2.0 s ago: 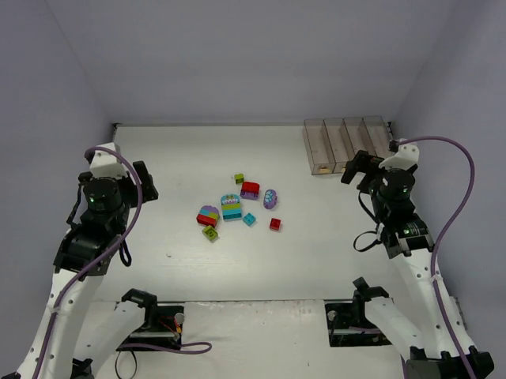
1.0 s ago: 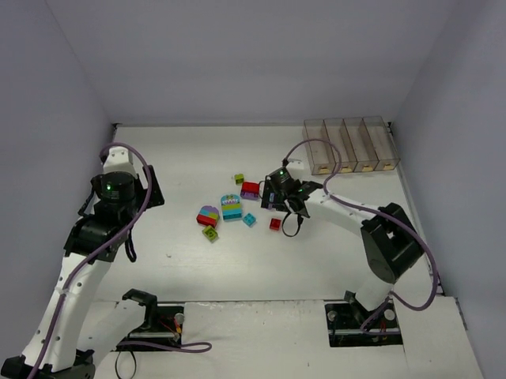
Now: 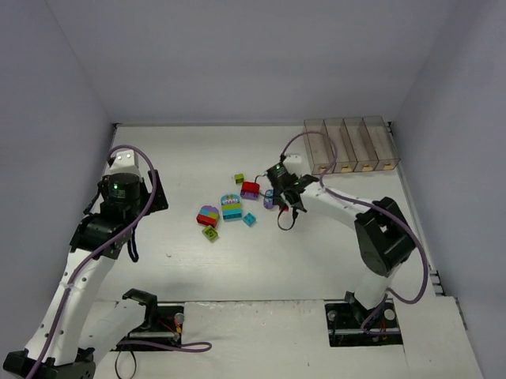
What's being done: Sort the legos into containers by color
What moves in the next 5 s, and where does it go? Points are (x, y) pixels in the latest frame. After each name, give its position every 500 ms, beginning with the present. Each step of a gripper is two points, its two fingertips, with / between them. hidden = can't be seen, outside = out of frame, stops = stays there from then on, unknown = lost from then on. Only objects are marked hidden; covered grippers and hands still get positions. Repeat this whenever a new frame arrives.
small red brick: (284, 207) hidden (321, 154) (317, 159) (317, 159) (317, 159) (317, 159) (317, 159) (317, 159) hidden (317, 159)
small cyan brick: (249, 220) (249, 220) (249, 220) (249, 220) (249, 220) hidden hidden hidden hidden hidden (343, 159)
robot's left gripper: (134, 199)/(162, 193) (137, 199)/(164, 193) (138, 199)/(165, 193) (140, 200)/(167, 194) (143, 200)/(170, 195) (144, 202)/(171, 197) (143, 203)/(170, 198) (145, 204)/(172, 200) (148, 203)/(174, 199) stops
robot's right gripper: (281, 200)/(287, 201) (318, 133)/(325, 133) (313, 144)/(326, 143) (289, 150)/(307, 146) (245, 212)/(261, 202) (242, 227)/(250, 221) (278, 190)/(284, 187) (339, 143)/(345, 144) (334, 149)/(348, 150) (276, 154)/(294, 149) (259, 196)/(280, 195)

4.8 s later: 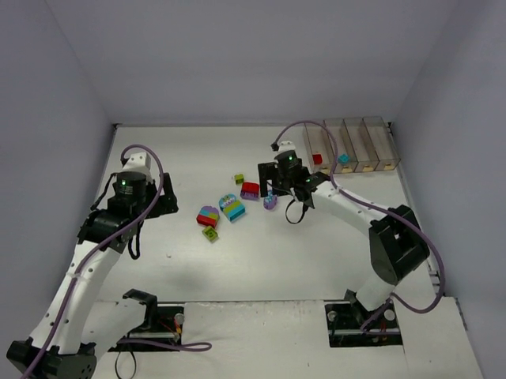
purple oval brick with blue print: (270, 199) (270, 199) (297, 181) hidden (361, 153) stops
robot's left gripper: (150, 203)/(176, 198) (148, 207)/(174, 202) (146, 210)/(172, 206) (149, 209)/(175, 204) (154, 205)/(179, 201) (157, 203)/(183, 199) (150, 204)/(176, 199) (142, 210)/(168, 204) (140, 213)/(167, 207) (142, 212)/(168, 207) (146, 211)/(173, 205)
robot's right gripper: (261, 188)/(283, 185) (259, 203)/(277, 203) (288, 182)/(297, 183) (379, 125)/(389, 128) (360, 149)/(369, 150) (351, 134)/(371, 135) (248, 175)/(266, 168) (208, 233)/(223, 221) (205, 239)/(214, 232) (231, 208)/(237, 204) (365, 135)/(372, 136)

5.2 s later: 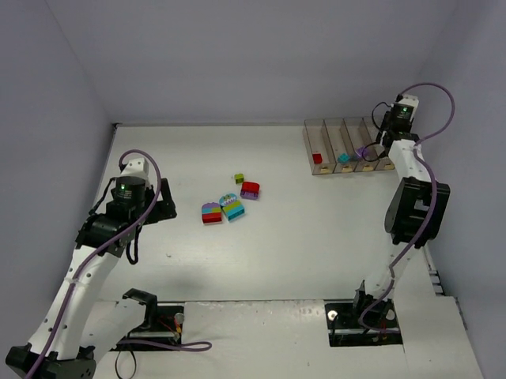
small lime green brick: (239, 178) (239, 178) (239, 178) (239, 178) (239, 178) hidden hidden hidden (381, 157) hidden (382, 159)
robot's left gripper: (148, 210)/(174, 205) (153, 204)/(179, 199) (157, 203)/(182, 199) (152, 204)/(178, 200) (148, 210)/(174, 206) (147, 212)/(174, 207) (148, 212)/(174, 207) (154, 206)/(179, 202) (156, 205)/(182, 200) (160, 202)/(185, 198) (163, 205)/(188, 200)
robot's right gripper: (383, 137)/(390, 138) (380, 144)/(387, 146) (362, 139)/(379, 142) (253, 149)/(270, 143) (230, 178)/(246, 172) (234, 176)/(240, 174) (318, 118)/(325, 118) (383, 135)/(390, 137) (372, 141)/(389, 146) (316, 130)/(334, 130) (258, 179)/(273, 172)

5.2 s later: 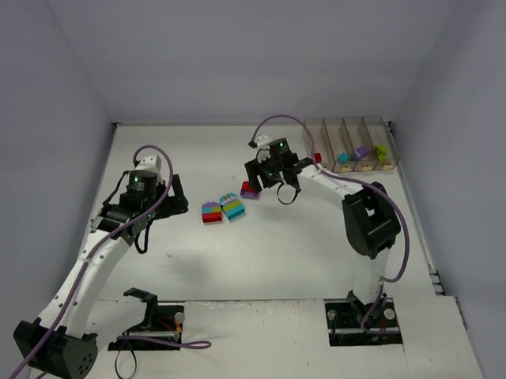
long red rounded brick: (251, 187) (251, 187) (249, 189) (249, 168) (249, 159) (251, 162) (251, 164) (252, 163) (281, 147) (312, 135) (316, 147)
long purple brick: (249, 195) (249, 195) (246, 194) (243, 174) (243, 166) (244, 169) (245, 171) (245, 171) (240, 176) (236, 183) (237, 188)
robot's left gripper: (163, 207)/(188, 202) (161, 213)/(185, 208) (159, 215)/(184, 210) (175, 208)/(198, 203) (211, 178)/(228, 174) (230, 168)/(245, 165) (239, 166)/(246, 164) (243, 165)/(246, 164) (232, 175)/(234, 174) (234, 178)/(236, 178) (235, 184)/(237, 184)
robot's right gripper: (249, 187)/(261, 180) (242, 189)/(253, 180) (248, 191)/(252, 187) (248, 177)/(253, 173) (247, 168)/(252, 165) (249, 167)/(254, 164) (249, 169)/(254, 167) (250, 169)/(255, 167) (269, 154)/(275, 152) (307, 138)/(313, 138) (315, 144)/(321, 144)

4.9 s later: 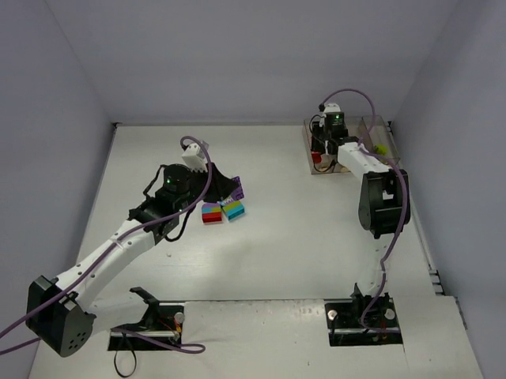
long purple brick: (236, 188) (239, 186) (247, 172) (255, 156) (256, 156) hidden hidden hidden (359, 143) (359, 141) hidden
robot's left gripper: (235, 184)/(237, 184) (237, 182)/(240, 182) (248, 160)/(250, 159) (252, 151)/(254, 151) (255, 153)/(257, 152) (219, 160)/(239, 154) (189, 187)/(212, 184) (187, 199)/(210, 197) (189, 203)/(212, 201) (193, 206)/(217, 203) (200, 213)/(223, 210)
robot's right gripper: (313, 145)/(319, 145) (309, 145)/(326, 144) (270, 151)/(288, 142) (253, 170)/(269, 160) (254, 166)/(259, 163) (296, 143)/(303, 141) (343, 136)/(349, 136) (357, 141)/(363, 140) (349, 140)/(366, 139) (317, 129)/(336, 128) (314, 152)/(332, 152)

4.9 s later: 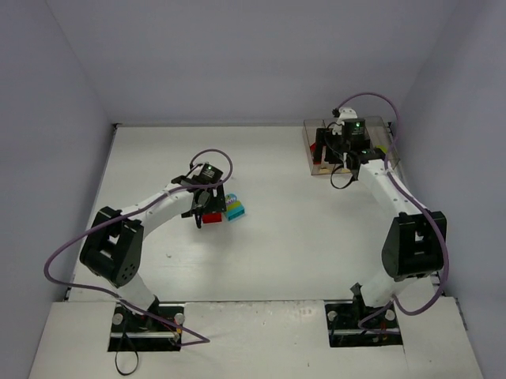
red, cyan and lime brick stack: (212, 216) (212, 216) (212, 214) (212, 197) (215, 194) (217, 194) (217, 194) (220, 194) (222, 194) (222, 194) (220, 198)
purple arched brick: hidden hidden hidden (219, 182) (224, 186) (226, 188) (226, 188) (229, 189) (231, 190) (232, 190) (266, 164)
robot's left gripper: (198, 214)/(221, 211) (204, 214)/(225, 211) (208, 215)/(222, 213) (206, 193)/(220, 197) (211, 188)/(223, 198) (214, 187)/(226, 199) (213, 186)/(227, 200) (216, 186)/(230, 202) (219, 189)/(230, 201) (221, 188)/(231, 201) (219, 197)/(229, 209)
robot's right gripper: (313, 154)/(331, 153) (314, 152)/(333, 153) (309, 156)/(327, 155) (271, 158)/(285, 156) (224, 182)/(238, 180) (221, 190)/(227, 189) (221, 190)/(226, 189) (221, 190)/(226, 189) (222, 192)/(226, 191) (226, 190)/(230, 189) (246, 171)/(250, 170)

